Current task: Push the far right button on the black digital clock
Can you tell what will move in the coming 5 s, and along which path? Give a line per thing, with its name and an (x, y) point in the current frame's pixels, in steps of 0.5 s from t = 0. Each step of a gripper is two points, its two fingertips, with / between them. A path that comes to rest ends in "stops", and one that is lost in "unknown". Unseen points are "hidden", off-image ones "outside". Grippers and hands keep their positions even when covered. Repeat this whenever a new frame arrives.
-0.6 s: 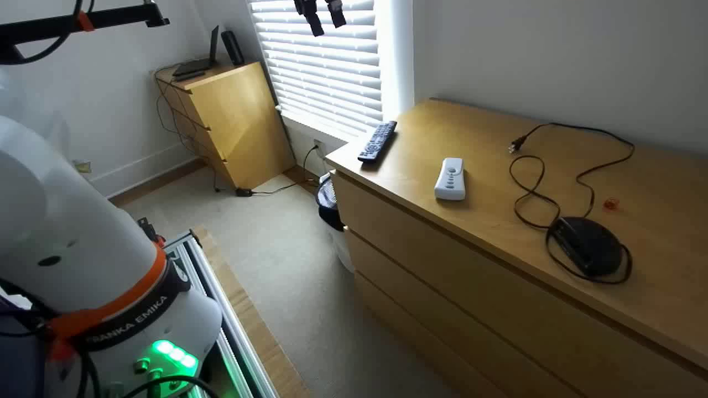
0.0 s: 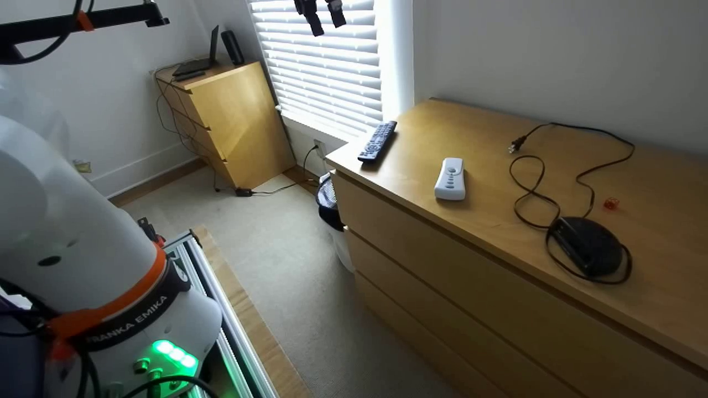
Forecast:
gripper: (340, 28)/(320, 36) (340, 28)/(320, 36) (340, 27)/(320, 36) outside/(370, 1) (479, 32)/(445, 28) (559, 115)/(525, 88) (603, 190)/(573, 148) (606, 186)/(575, 144) (608, 201)/(584, 169) (616, 208)/(610, 199) (623, 229)/(622, 229)

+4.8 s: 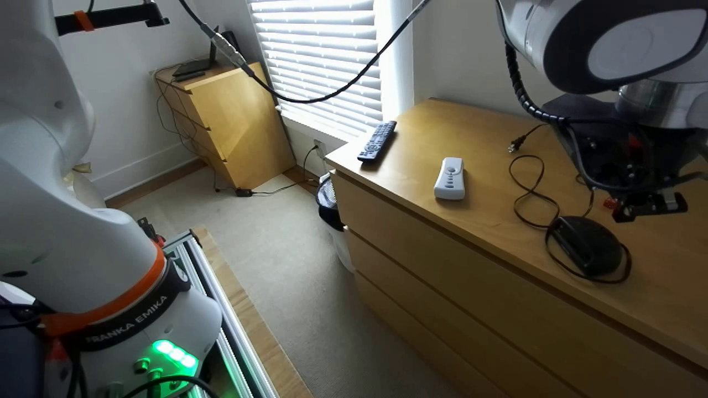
gripper: (622, 220)/(621, 219) (621, 235)/(621, 235) (626, 240)/(626, 239) (623, 245)/(623, 245) (618, 245)/(618, 244) (622, 248)/(622, 248) (624, 249)/(624, 249) (615, 240)/(615, 239) (602, 191)/(601, 191) (566, 167)/(556, 156) (609, 154)/(556, 128)

